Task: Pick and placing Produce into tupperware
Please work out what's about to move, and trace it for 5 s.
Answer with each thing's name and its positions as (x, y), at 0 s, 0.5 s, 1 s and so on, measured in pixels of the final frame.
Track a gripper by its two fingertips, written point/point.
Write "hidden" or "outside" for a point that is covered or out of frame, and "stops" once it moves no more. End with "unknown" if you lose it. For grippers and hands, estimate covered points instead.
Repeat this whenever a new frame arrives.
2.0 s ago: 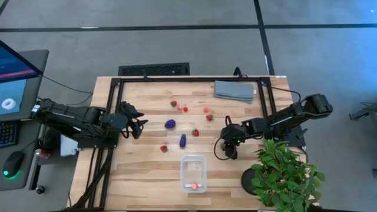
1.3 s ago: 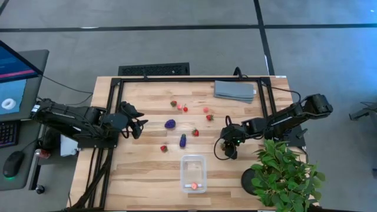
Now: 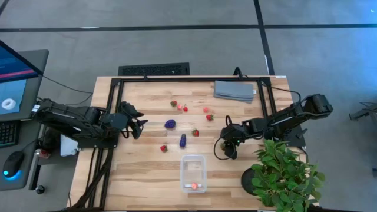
red strawberry: (224, 147) (224, 147) (224, 147) (223, 147) (221, 142) (219, 135) (217, 135) (215, 134) (214, 134) (209, 139) (199, 152)
robot's right gripper: (222, 149)/(223, 144) (222, 149)/(223, 144) (222, 149)/(223, 144) (222, 150)/(222, 145) (218, 144)/(219, 139) (217, 138)/(218, 133) (215, 139)/(215, 134) (214, 138)/(213, 133) (213, 138)/(212, 133) (208, 144)/(207, 139) (199, 157)/(197, 152)

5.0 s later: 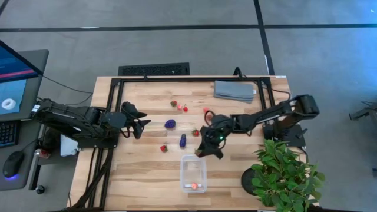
red strawberry: (199, 152) (195, 160) (194, 165) (195, 172) stops
robot's left gripper: (148, 115)/(151, 120) (148, 115)/(150, 121) (148, 115)/(150, 121) (148, 115)/(150, 121) (147, 114)/(150, 120) (146, 113)/(149, 119) (145, 114)/(148, 119) (144, 112)/(146, 119) (142, 107)/(146, 113) stops
robot's right gripper: (199, 157)/(197, 152) (195, 165)/(193, 161) (195, 166)/(193, 161) (195, 166)/(192, 160) (194, 147)/(192, 140) (200, 128)/(201, 119) (206, 118)/(209, 111) (203, 115)/(207, 108) (210, 113)/(215, 107) (209, 116)/(214, 110) (208, 118)/(212, 112)

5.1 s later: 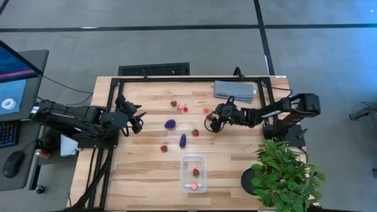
robot's right gripper: (208, 118)/(213, 112) (208, 118)/(212, 112) (206, 119)/(210, 113) (206, 119)/(210, 113) (207, 118)/(210, 114) (207, 119)/(210, 115) (207, 120)/(209, 115) (206, 120)/(209, 116) (207, 120)/(209, 116) (206, 121)/(209, 117) (205, 123)/(207, 119)

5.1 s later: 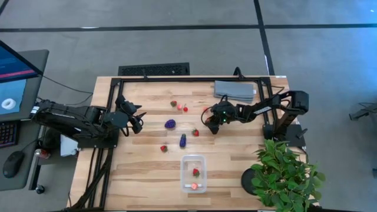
red strawberry: (209, 120) (206, 121) (203, 120) (196, 119) (193, 121) (191, 125) (191, 135) (191, 146) (192, 153) (195, 160) (198, 163)
robot's right gripper: (205, 123)/(207, 120) (203, 122)/(204, 119) (200, 121)/(201, 118) (194, 121)/(194, 117) (190, 120)/(189, 117) (189, 128)/(188, 125) (190, 140)/(188, 136) (191, 150)/(188, 145) (190, 157)/(189, 152) (194, 165)/(192, 159) (197, 168)/(195, 162)

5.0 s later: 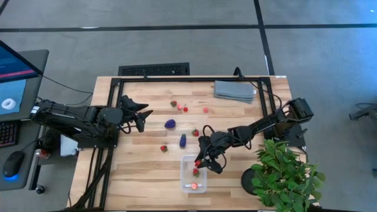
red strawberry: (198, 163) (198, 163) (192, 163) (190, 163) stops
robot's left gripper: (149, 105)/(153, 110) (149, 105)/(153, 110) (149, 105)/(152, 110) (149, 106)/(153, 111) (155, 118)/(158, 124) (159, 121)/(160, 127) (164, 115)/(164, 121) (167, 121)/(167, 128) (170, 116)/(169, 127) (172, 119)/(172, 130) (172, 119)/(172, 128)
robot's right gripper: (197, 168)/(195, 162) (197, 168)/(195, 161) (197, 167)/(194, 159) (195, 165)/(192, 157) (189, 148)/(187, 140) (190, 120)/(190, 112) (198, 107)/(200, 100) (205, 109)/(208, 101) stops

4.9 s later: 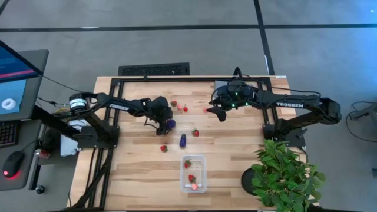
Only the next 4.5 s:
purple grape bunch: (170, 124) (170, 123) (171, 123) (173, 120) (175, 123) (178, 131) (181, 139) (184, 149) (189, 161) (191, 167)
robot's left gripper: (172, 119)/(172, 129) (172, 120)/(172, 127) (172, 120)/(172, 127) (175, 117)/(175, 125) (177, 119)/(176, 127) (179, 130)/(177, 138) (181, 136)/(180, 145) (188, 144)/(187, 154) (192, 158)/(190, 167) (194, 164)/(191, 174)
robot's right gripper: (207, 110)/(209, 103) (207, 110)/(209, 103) (207, 110)/(209, 103) (207, 110)/(209, 104) (208, 108)/(211, 102) (214, 101)/(218, 96) (213, 103)/(217, 97) (213, 110)/(216, 104) (220, 110)/(223, 105) (220, 108)/(224, 103)

